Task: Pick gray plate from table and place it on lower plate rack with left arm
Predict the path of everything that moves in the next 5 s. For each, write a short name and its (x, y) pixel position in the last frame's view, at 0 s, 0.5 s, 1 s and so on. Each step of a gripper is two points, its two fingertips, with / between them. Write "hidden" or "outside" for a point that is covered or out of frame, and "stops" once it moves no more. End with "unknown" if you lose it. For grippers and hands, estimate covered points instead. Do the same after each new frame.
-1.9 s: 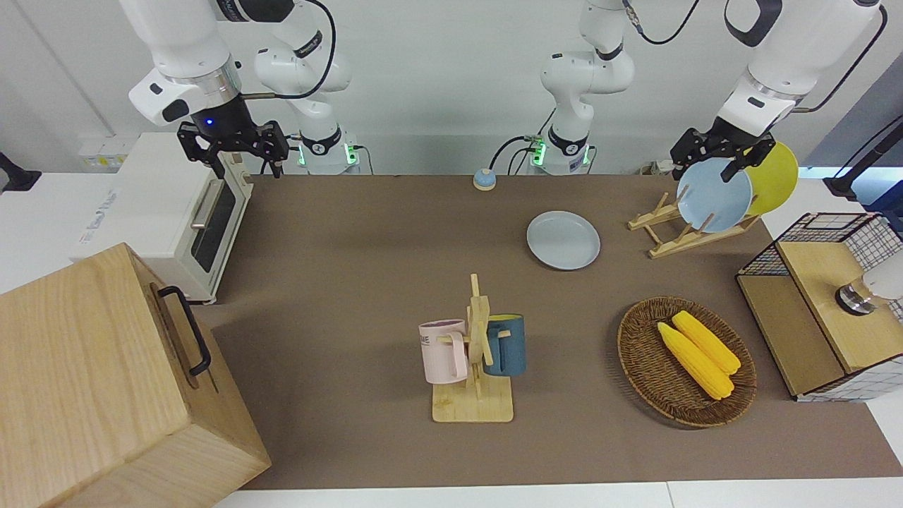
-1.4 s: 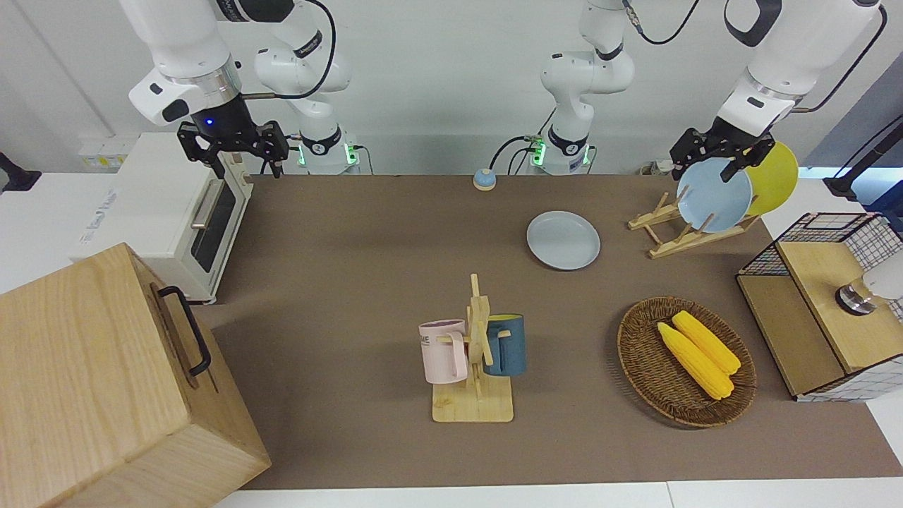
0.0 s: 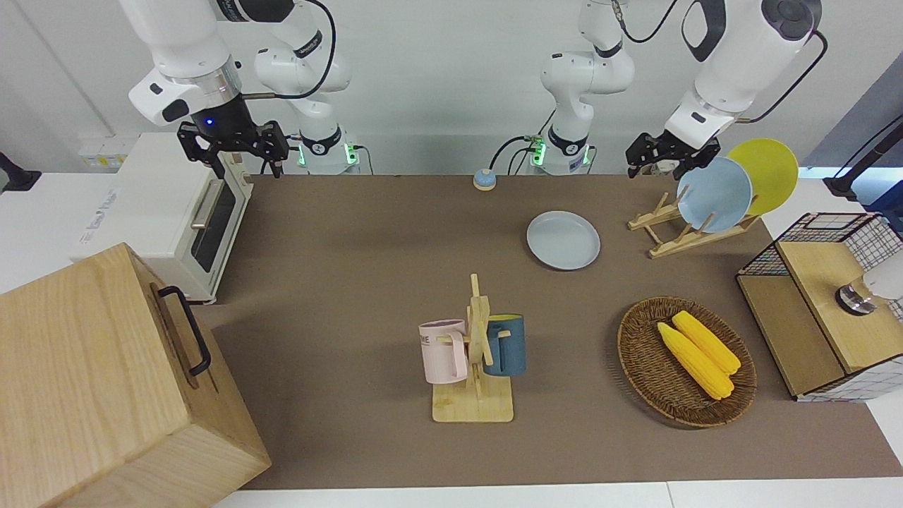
robot's left gripper: (633, 175)/(674, 176) (608, 194)/(647, 195) (598, 208)/(635, 207) (588, 224)/(622, 223) (584, 231)/(617, 230) (578, 239)/(610, 239) (577, 242)/(607, 242) (590, 245)/(593, 244) (591, 244)/(592, 244) (594, 240)/(595, 240) (604, 219)/(605, 219)

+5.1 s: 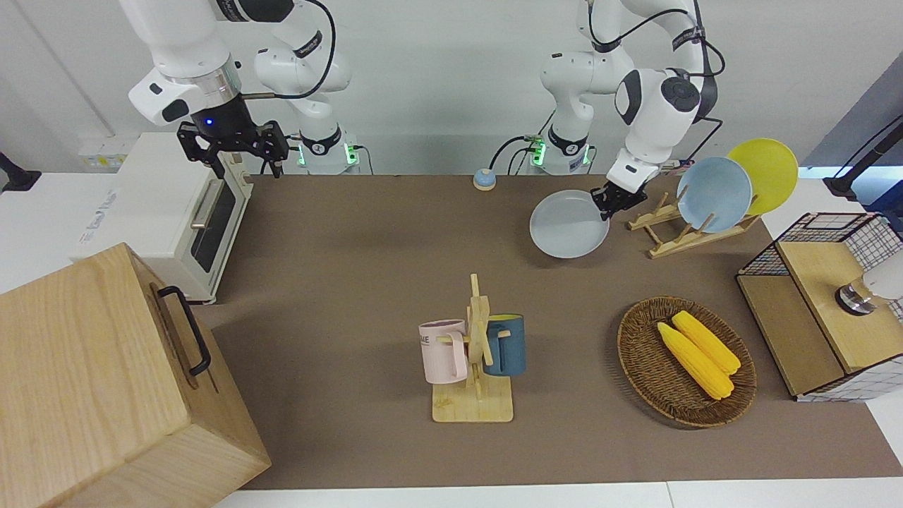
gray plate: (569, 224) (592, 193) (607, 180) (619, 169) (653, 165) (680, 166) (680, 186) (680, 195) (679, 199) (673, 209) (669, 213)
robot's left gripper: (606, 216)/(606, 216) (628, 187)/(629, 187) (651, 162)/(651, 162) (678, 155)/(679, 155) (707, 144)/(707, 143) (728, 136)/(728, 136) (708, 156)/(709, 155) (700, 166)/(701, 166) (694, 174)/(695, 173) (691, 181)/(691, 181) (688, 186)/(689, 185)

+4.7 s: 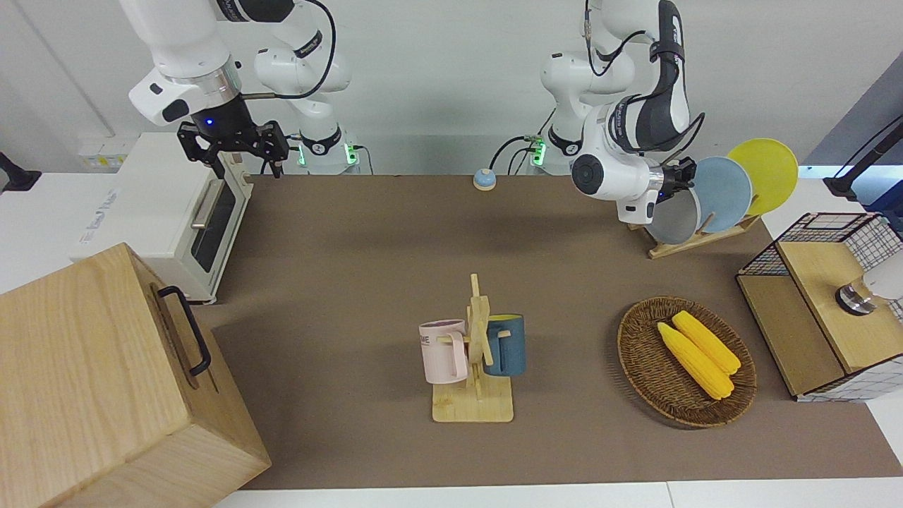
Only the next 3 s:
robot's left gripper: (689, 184)/(690, 183) (688, 187)/(689, 186) (672, 199)/(698, 176) (670, 200)/(700, 174) (660, 199)/(697, 173) (653, 190)/(692, 167) (654, 171)/(695, 161)

